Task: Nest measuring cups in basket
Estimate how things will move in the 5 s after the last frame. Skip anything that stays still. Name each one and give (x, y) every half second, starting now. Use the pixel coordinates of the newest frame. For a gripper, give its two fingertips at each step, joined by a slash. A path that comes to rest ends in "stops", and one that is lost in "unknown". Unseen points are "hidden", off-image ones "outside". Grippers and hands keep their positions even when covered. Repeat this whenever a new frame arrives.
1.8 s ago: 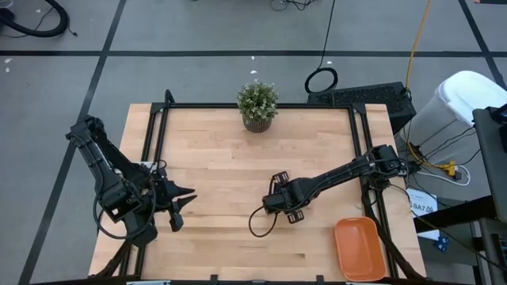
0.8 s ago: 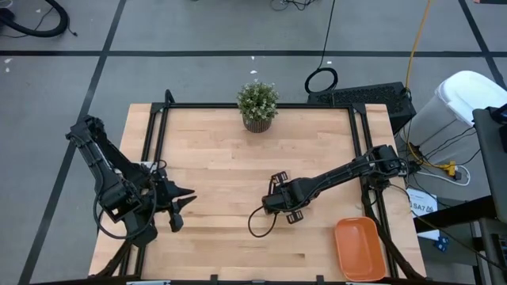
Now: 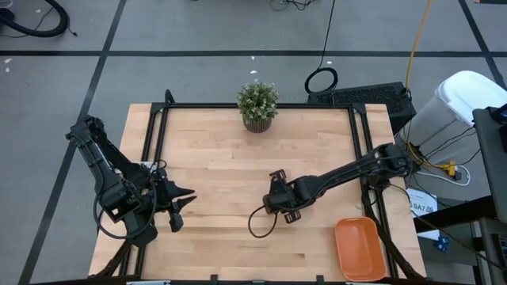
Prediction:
robot's right gripper: (278, 200)/(274, 190) (293, 200)/(289, 187) (306, 208)/(303, 195) (310, 205)/(307, 192) (306, 206)/(303, 194) (305, 204)/(303, 194) (304, 203)/(303, 196) (304, 202)/(303, 197) (305, 203)/(304, 199) stops

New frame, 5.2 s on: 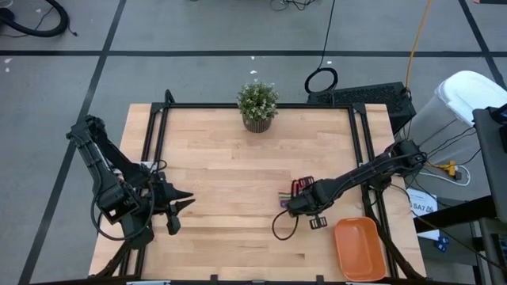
stack of colorful measuring cups: (298, 190) (299, 162) stops
robot's left gripper: (194, 195)/(195, 200) (194, 195)/(195, 200) (194, 195)/(195, 200) (197, 192)/(199, 198) (206, 173)/(211, 183) (233, 152)/(238, 168) (243, 146)/(246, 157) (259, 144)/(261, 157) (267, 141)/(268, 153) stops
robot's right gripper: (307, 206)/(306, 202) (305, 206)/(303, 197) (302, 188)/(301, 179) (306, 175)/(305, 163) (308, 167)/(309, 151) (311, 163)/(317, 147) (311, 170)/(319, 154) (310, 165)/(319, 150) (308, 164)/(316, 149) (306, 165)/(313, 149) (303, 165)/(309, 149)

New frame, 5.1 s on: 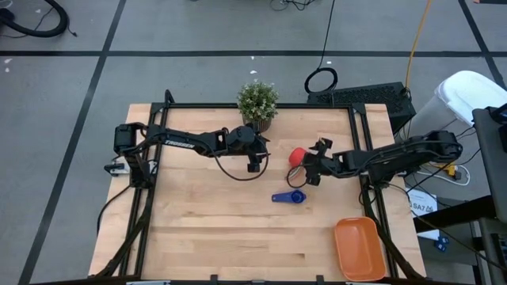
stack of colorful measuring cups: (299, 162) (298, 161) (298, 161) (298, 161) (297, 163) (297, 163) (297, 162) (291, 165) (286, 168) (278, 170) (277, 177)
robot's left gripper: (270, 142)/(270, 154) (270, 142)/(270, 154) (270, 144)/(271, 156) (271, 143)/(272, 155) (272, 144)/(272, 156) (272, 145)/(272, 157) (267, 141)/(268, 153) (278, 150)/(279, 161) (279, 154)/(279, 165) (277, 153)/(277, 165) (274, 154)/(274, 165)
robot's right gripper: (303, 164)/(309, 148) (301, 163)/(306, 148) (302, 163)/(306, 149) (302, 161)/(306, 149) (303, 159)/(305, 151) (305, 154)/(305, 154) (304, 155)/(304, 155) (299, 156)/(299, 155) (289, 159)/(290, 157) (278, 166)/(279, 161) (276, 172)/(278, 164)

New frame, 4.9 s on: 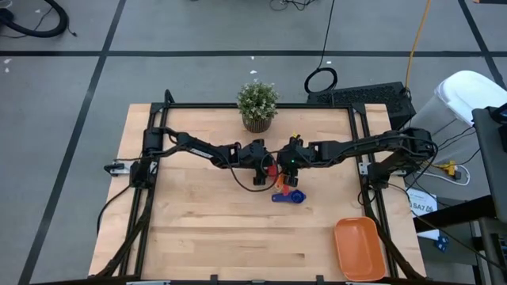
stack of colorful measuring cups: (276, 175) (278, 188) (280, 186) (280, 186) (280, 186) (280, 186) (280, 186) (278, 186) stops
robot's left gripper: (274, 154)/(275, 165) (274, 153)/(275, 164) (272, 151)/(273, 162) (266, 144)/(267, 156) (258, 163)/(259, 175) (250, 175)/(252, 188) (252, 178)/(255, 190) (257, 181)/(260, 193) (253, 178)/(256, 189) (257, 194)/(257, 198) (255, 191)/(255, 191)
robot's right gripper: (277, 172)/(278, 164) (272, 176)/(272, 167) (275, 174)/(276, 166) (280, 168)/(281, 160) (300, 183)/(301, 174) (296, 190)/(297, 182) (292, 191)/(292, 186) (284, 197)/(284, 196) (288, 196)/(288, 196) (284, 198)/(284, 198) (283, 201)/(283, 201)

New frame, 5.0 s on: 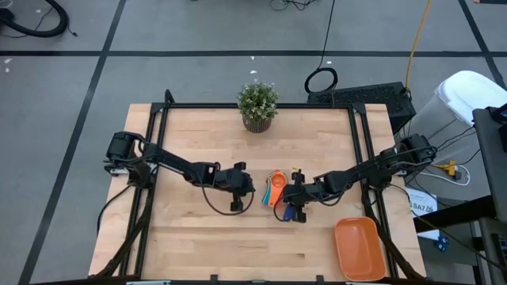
robot's left gripper: (255, 191)/(255, 191) (258, 196)/(258, 196) (262, 195)/(262, 195) (267, 195)/(267, 195) (267, 194)/(267, 195) (263, 193)/(263, 194) (258, 191)/(258, 192) (254, 180)/(254, 184) (253, 178)/(254, 182) (251, 170)/(251, 175) (243, 167)/(243, 171)
robot's right gripper: (283, 201)/(283, 201) (282, 200)/(282, 200) (282, 200)/(282, 200) (279, 200)/(279, 200) (272, 197)/(272, 197) (280, 202)/(280, 202) (297, 192)/(297, 190) (300, 194)/(302, 188) (296, 196)/(299, 191) (299, 190)/(299, 190) (288, 186)/(288, 186)

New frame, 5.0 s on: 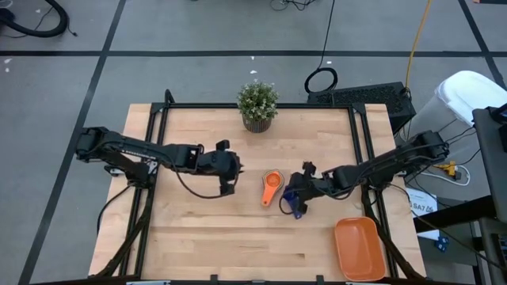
blue measuring cup: (293, 201) (281, 188) (276, 186) (273, 188) stops
robot's left gripper: (243, 167)/(243, 171) (244, 164)/(245, 168) (243, 165)/(244, 170) (243, 166)/(243, 171) (239, 169)/(240, 174) (236, 180)/(238, 185) (241, 180)/(243, 185) (236, 184)/(237, 185) stops
robot's right gripper: (288, 186)/(288, 186) (278, 172)/(278, 172) (274, 175)/(274, 175) (273, 173)/(275, 171) (271, 175)/(277, 169) (286, 173)/(291, 167) (293, 193)/(294, 188) (286, 196)/(286, 196) (282, 199)/(282, 199) (277, 202)/(277, 202) (276, 198)/(276, 198)

